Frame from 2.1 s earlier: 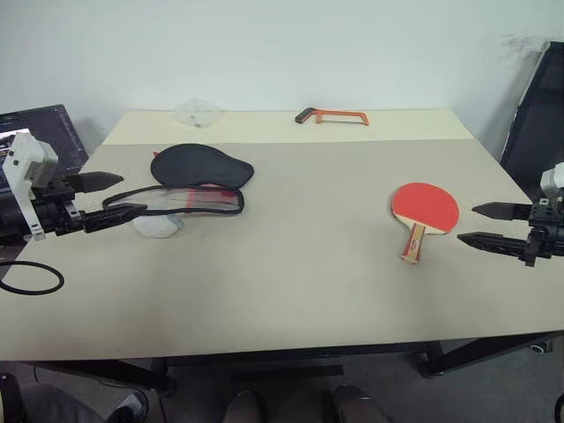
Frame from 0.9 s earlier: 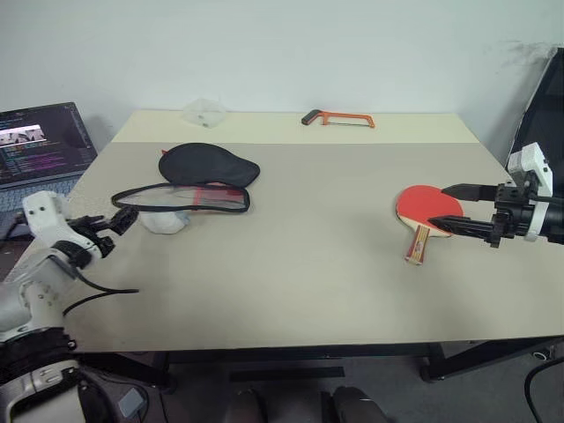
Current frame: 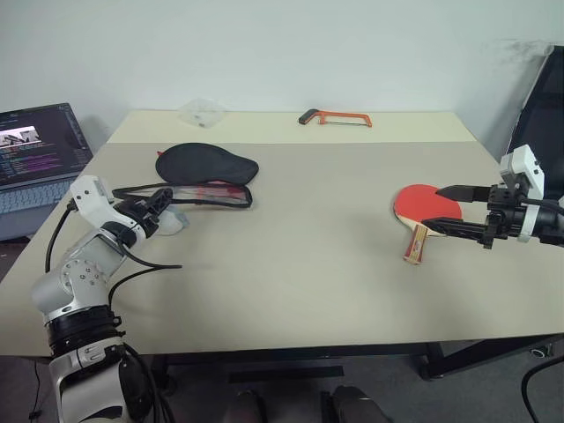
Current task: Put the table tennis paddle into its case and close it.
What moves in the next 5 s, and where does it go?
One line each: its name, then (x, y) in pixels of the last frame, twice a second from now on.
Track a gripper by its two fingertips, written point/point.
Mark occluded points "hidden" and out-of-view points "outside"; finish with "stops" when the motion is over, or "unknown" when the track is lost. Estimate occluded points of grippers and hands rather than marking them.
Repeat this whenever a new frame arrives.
red table tennis paddle: (426, 218) (427, 219) (427, 218) (426, 218) (428, 219) (430, 219) (430, 219) (430, 219) (434, 221) (439, 222) (443, 224)
black and red paddle case with clear lid: (196, 176) (202, 179) (220, 189) (238, 199) (218, 190) (204, 180) (200, 180) (197, 180) (201, 180) (208, 179) (225, 179)
white plush keychain: (166, 219) (166, 219) hidden hidden hidden (149, 214) (142, 213) (136, 212) (138, 210) (146, 206) (157, 200)
left gripper: (164, 191)/(172, 190) (176, 196)/(181, 197) (206, 204)/(210, 206) (224, 215)/(227, 217) (184, 205)/(188, 207) (159, 198)/(165, 201) (174, 215)/(188, 220) (189, 231)/(210, 239) (210, 231)/(233, 237) (225, 211)/(244, 216) (249, 205)/(263, 208)
right gripper: (435, 192)/(420, 221) (435, 192)/(420, 221) (438, 198)/(423, 226) (441, 204)/(426, 233) (435, 202)/(420, 231) (430, 202)/(415, 231) (430, 202)/(415, 231) stops

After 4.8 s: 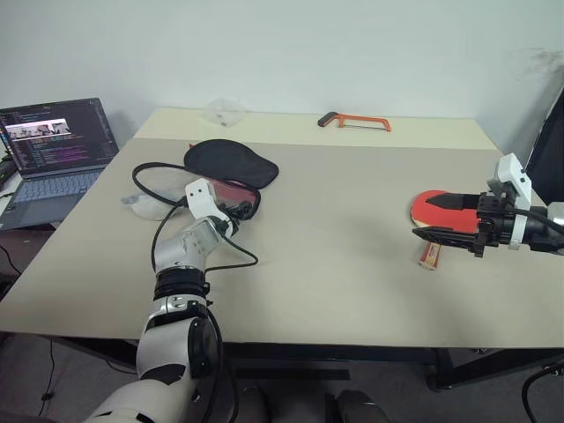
black and red paddle case with clear lid: (213, 178) (242, 181) (277, 183) (272, 171) (274, 166) (269, 167) (254, 166) (249, 168) (255, 171) (254, 169) (265, 161)
white plush keychain: (151, 204) (167, 193) (199, 181) hidden hidden hidden (217, 182) (212, 182) (219, 180) stops
left gripper: (234, 202)/(251, 205) (270, 210)/(280, 213) (301, 220)/(306, 223) (279, 214)/(284, 216) (268, 213)/(272, 215) (263, 213)/(268, 215) (266, 208)/(272, 211) (259, 204)/(280, 217) (269, 205)/(290, 216) (272, 188)/(283, 192) (275, 191)/(281, 194)

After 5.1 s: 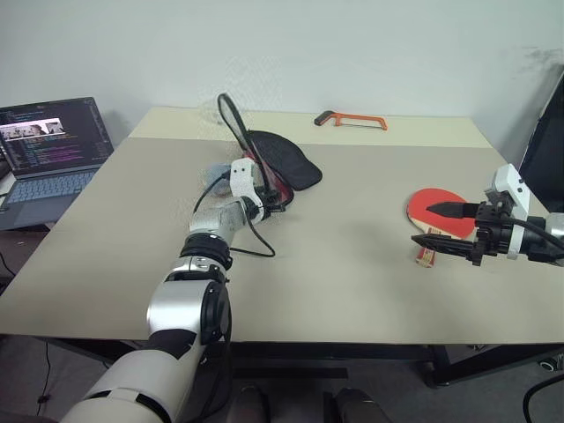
black and red paddle case with clear lid: (268, 159) (335, 183) (317, 173) (306, 167) (300, 174) (303, 174) (303, 174) (303, 174) (324, 174) (349, 191) (337, 182)
white plush keychain: (220, 179) (258, 179) hidden hidden (276, 187) stops
left gripper: (276, 193)/(281, 196) (339, 212)/(344, 215) (298, 201)/(302, 203) (293, 202)/(298, 204) (284, 200)/(300, 210) (265, 203)/(287, 215) (291, 212)/(312, 222) (305, 207)/(319, 211) (330, 206)/(336, 208) (334, 227)/(339, 231) (314, 216)/(319, 219)
right gripper: (426, 208)/(411, 237) (424, 211)/(409, 239) (426, 212)/(410, 240) (425, 211)/(409, 240) (424, 213)/(408, 242) (408, 209)/(396, 237) (407, 209)/(394, 237) (407, 210)/(395, 238) (407, 210)/(395, 238) (410, 213)/(396, 241) (410, 214)/(397, 242)

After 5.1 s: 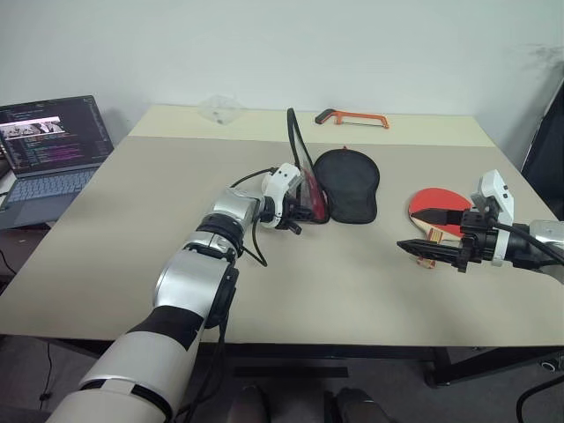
red table tennis paddle: (440, 222) (440, 222) (439, 221) (436, 220) stops
black and red paddle case with clear lid: (333, 179) (331, 174) (322, 173) (312, 176) (302, 178) (301, 178) (299, 178) (296, 177) (295, 177) (304, 181) (310, 188)
white plush keychain: (278, 188) (278, 188) (277, 188) (273, 188) (268, 188) (267, 188) (267, 188) (264, 188) (263, 188) (268, 188) (268, 188)
left gripper: (309, 211)/(314, 214) (313, 209)/(317, 212) (307, 208)/(312, 210) (290, 204)/(301, 211) (267, 193)/(288, 208) (253, 193)/(273, 209) (239, 193)/(259, 210) (236, 193)/(256, 208) stops
right gripper: (410, 214)/(397, 242) (409, 216)/(396, 244) (408, 216)/(395, 244) (402, 194)/(384, 217) (385, 167)/(363, 182) (362, 173)/(349, 190) (339, 179)/(334, 198) (339, 186)/(335, 198) (342, 193)/(339, 198) (356, 195)/(353, 201) (365, 203)/(362, 209)

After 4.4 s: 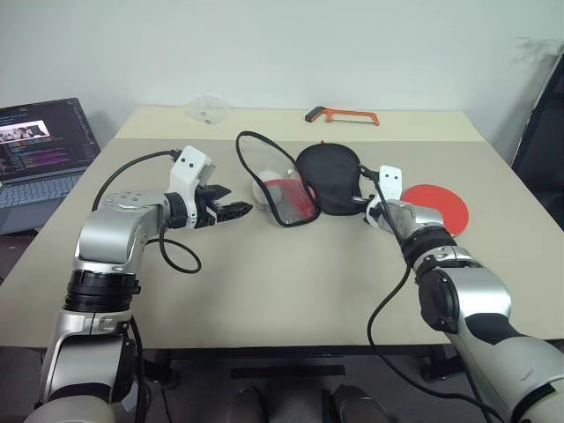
red table tennis paddle: (433, 218) (433, 218) (433, 218) (433, 218) (429, 216) (428, 216) (428, 216) (426, 208) (385, 135) (345, 169) (344, 174)
black and red paddle case with clear lid: (302, 180) (309, 187) (315, 193) stops
left gripper: (232, 191)/(253, 206) (235, 190)/(256, 205) (239, 188)/(259, 205) (250, 186)/(270, 204) (260, 185)/(277, 205) (261, 188)/(278, 208) (261, 189)/(278, 209) (262, 189)/(279, 210) (261, 189)/(279, 209) (254, 194)/(271, 213) (253, 194)/(271, 213)
right gripper: (354, 194)/(352, 199) (363, 201)/(360, 208) (372, 208)/(369, 216) (412, 191)/(392, 202) (435, 191)/(416, 220) (426, 189)/(408, 223) (417, 194)/(403, 226) (410, 190)/(405, 218) (374, 126)/(370, 157) (340, 158)/(342, 183) (340, 151)/(341, 180)

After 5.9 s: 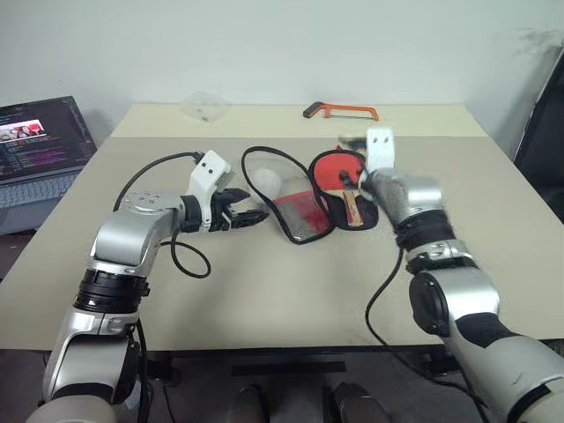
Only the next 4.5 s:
red table tennis paddle: (344, 182) (348, 183) (352, 183) (358, 185) (349, 184) (351, 184) (344, 183) (339, 183) (333, 183) (325, 189)
black and red paddle case with clear lid: (313, 193) (317, 193) (321, 193) (350, 181) (348, 186) (350, 189) (343, 188) (338, 188) (333, 188) (326, 193)
white plush keychain: (266, 186) (270, 186) (274, 185) (278, 184) hidden (271, 187) (265, 188) (262, 188) (257, 189) (254, 190)
left gripper: (251, 195)/(269, 213) (250, 198)/(265, 215) (267, 203)/(277, 212) (333, 180)/(341, 182) (337, 171)/(345, 172) (258, 195)/(271, 217) (225, 214)/(244, 243) (231, 213)/(250, 242) (236, 211)/(255, 240) (236, 211)/(256, 240)
right gripper: (340, 139)/(340, 174) (375, 182)/(357, 210) (377, 193)/(358, 221) (398, 182)/(371, 207) (427, 183)/(397, 191) (384, 201)/(380, 204) (370, 204)/(366, 208) (354, 202)/(350, 205) (351, 207)/(346, 210) (338, 207)/(333, 214)

